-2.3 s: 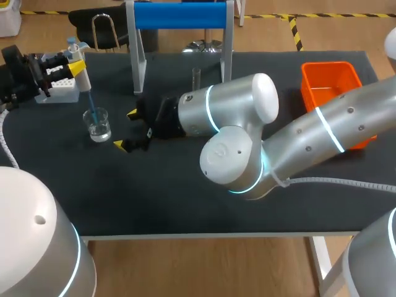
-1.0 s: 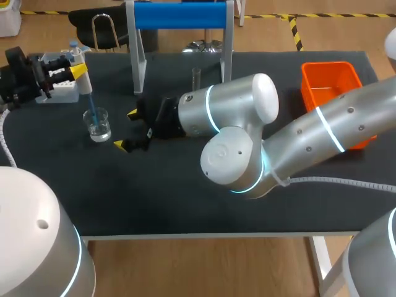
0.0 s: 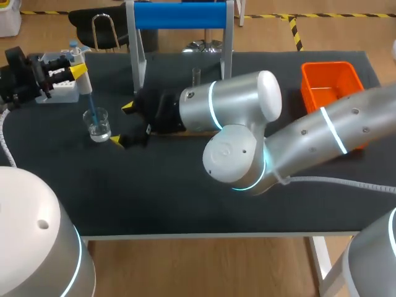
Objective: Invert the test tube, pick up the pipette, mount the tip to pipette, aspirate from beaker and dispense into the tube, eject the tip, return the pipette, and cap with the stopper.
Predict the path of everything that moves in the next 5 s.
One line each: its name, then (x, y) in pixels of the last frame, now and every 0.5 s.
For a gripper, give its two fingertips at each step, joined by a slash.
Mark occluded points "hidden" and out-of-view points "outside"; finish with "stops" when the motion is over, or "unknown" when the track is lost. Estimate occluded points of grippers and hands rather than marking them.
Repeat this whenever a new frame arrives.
robot's right gripper: (111, 140)/(121, 114) (108, 107)/(116, 78) (102, 82)/(105, 54) (83, 52)/(84, 46) (71, 43)/(71, 43) (66, 40)/(66, 40) (62, 40)/(62, 40) (61, 40)/(61, 40) (61, 42)/(61, 42) (63, 47)/(63, 47) (63, 50)/(63, 50)

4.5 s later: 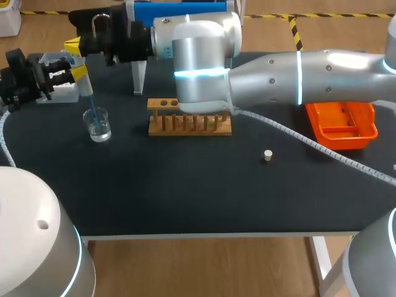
robot's right gripper: (63, 47)/(63, 47) (63, 50)/(63, 50) (57, 32)/(57, 31) (80, 38)/(84, 17) (137, 54)/(139, 28) (186, 66)/(185, 41) (202, 80)/(199, 56) (201, 93)/(198, 70) (191, 101)/(190, 79) (184, 105)/(184, 83) (183, 104)/(184, 82)

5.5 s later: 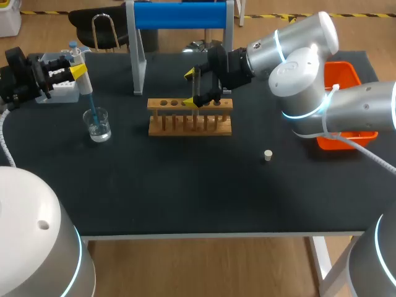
white pipette with blue tip: (84, 82) (84, 82) (84, 81) (84, 80) (83, 74) (84, 62) (102, 38) (135, 16) (178, 7) (192, 4) (191, 4)
robot's left gripper: (82, 58)/(85, 64) (82, 58)/(85, 64) (82, 58)/(85, 64) (83, 57)/(85, 63) (82, 49)/(85, 56) (84, 36)/(87, 43) (98, 6)/(101, 13) outside outside outside outside

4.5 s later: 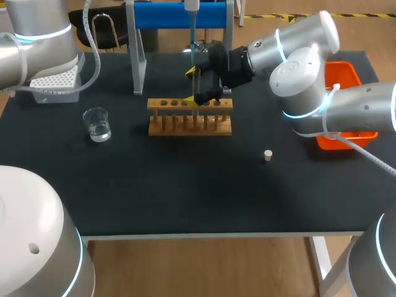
white pipette with blue tip: (192, 4) (191, 4) (191, 4) (193, 6) (195, 7) (196, 8) (195, 8) (195, 10) (196, 14) (196, 16) (195, 18)

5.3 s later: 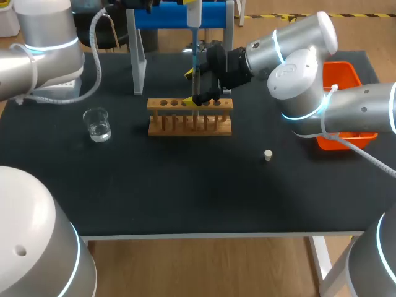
white pipette with blue tip: (194, 19) (196, 16) (198, 16) (198, 18) (197, 20) (198, 23) (198, 25) (199, 27) (199, 29) (200, 31) (200, 33)
robot's left gripper: outside outside outside outside outside outside outside outside/(207, 3) outside/(207, 5) (210, 1)/(208, 8) (211, 4)/(209, 11)

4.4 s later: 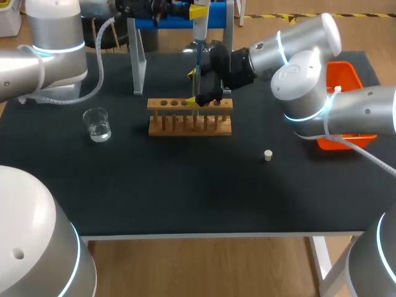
robot's left gripper: (210, 0)/(208, 7) (211, 3)/(209, 10) (211, 5)/(209, 12) (210, 8)/(208, 15) stops
robot's right gripper: (185, 102)/(187, 80) (186, 102)/(188, 79) (186, 102)/(188, 80) (186, 103)/(188, 80) (186, 103)/(187, 80) (186, 102)/(187, 80) (185, 102)/(186, 79) (185, 102)/(186, 80) (186, 101)/(187, 79) (197, 99)/(198, 76) (218, 94)/(220, 71)

